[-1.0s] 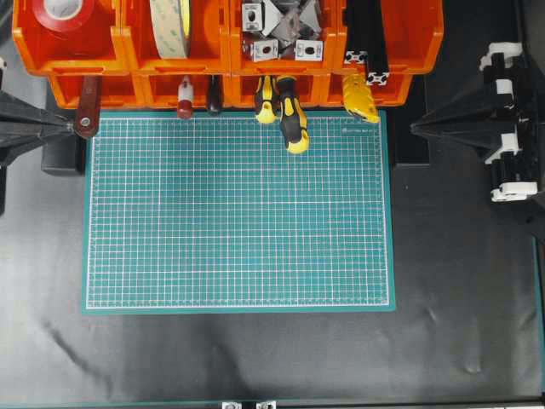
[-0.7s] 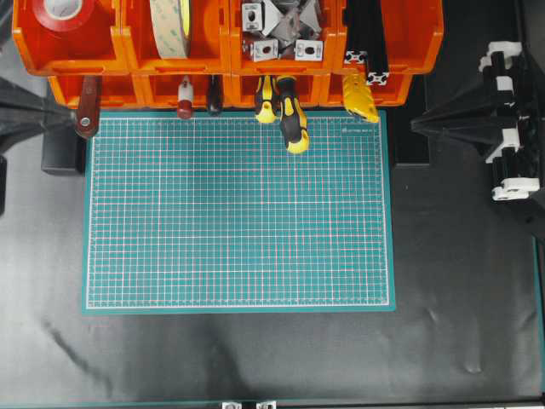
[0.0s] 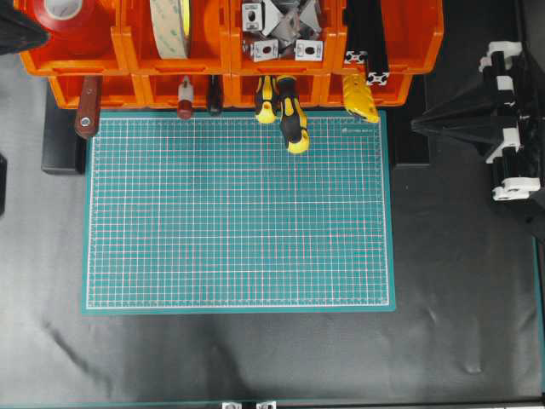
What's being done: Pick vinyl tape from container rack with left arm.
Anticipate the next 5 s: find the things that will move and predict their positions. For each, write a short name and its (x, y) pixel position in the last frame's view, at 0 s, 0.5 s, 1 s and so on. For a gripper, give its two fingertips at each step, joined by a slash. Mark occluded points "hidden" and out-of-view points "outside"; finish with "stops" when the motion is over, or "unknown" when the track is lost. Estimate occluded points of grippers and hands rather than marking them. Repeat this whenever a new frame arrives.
red vinyl tape roll: (63, 6) (63, 6) (63, 6) (63, 6) (63, 6) (61, 8) hidden hidden (216, 213) (221, 217) hidden
robot's left gripper: (51, 33)/(51, 41) outside/(71, 38) outside/(75, 67) (72, 0)/(72, 72) (73, 8)/(74, 58) (73, 20)/(73, 41) outside/(67, 2) (170, 176)/(163, 200) (215, 224)/(209, 241) (229, 231)/(224, 246) (231, 225)/(224, 248)
robot's right gripper: (419, 126)/(418, 116) (419, 127)/(418, 117) (419, 128)/(418, 117) (422, 127)/(420, 116) (423, 127)/(422, 117) (426, 127)/(424, 117) (426, 127)/(425, 116) (426, 127)/(425, 116) (432, 122)/(431, 112) stops

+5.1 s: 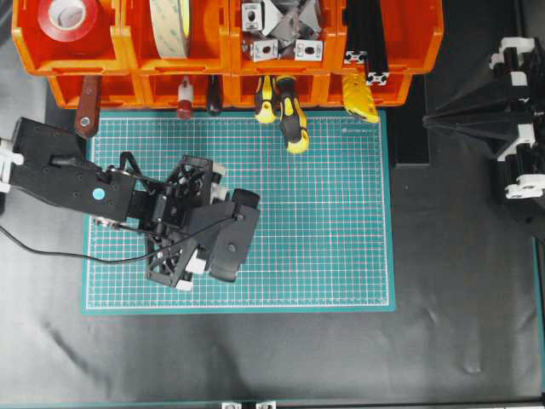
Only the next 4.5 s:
robot's left gripper: (232, 218)/(221, 255) (230, 198)/(217, 254) (131, 154)/(113, 226) (20, 124)/outside outside outside outside outside outside unknown
robot's right gripper: (433, 122)/(432, 111) (442, 117)/(440, 107) (444, 115)/(443, 105) (444, 111)/(443, 101) (462, 106)/(460, 95) (469, 113)/(467, 102) (470, 113)/(468, 102) (470, 114)/(468, 103) (468, 118)/(466, 106) unknown

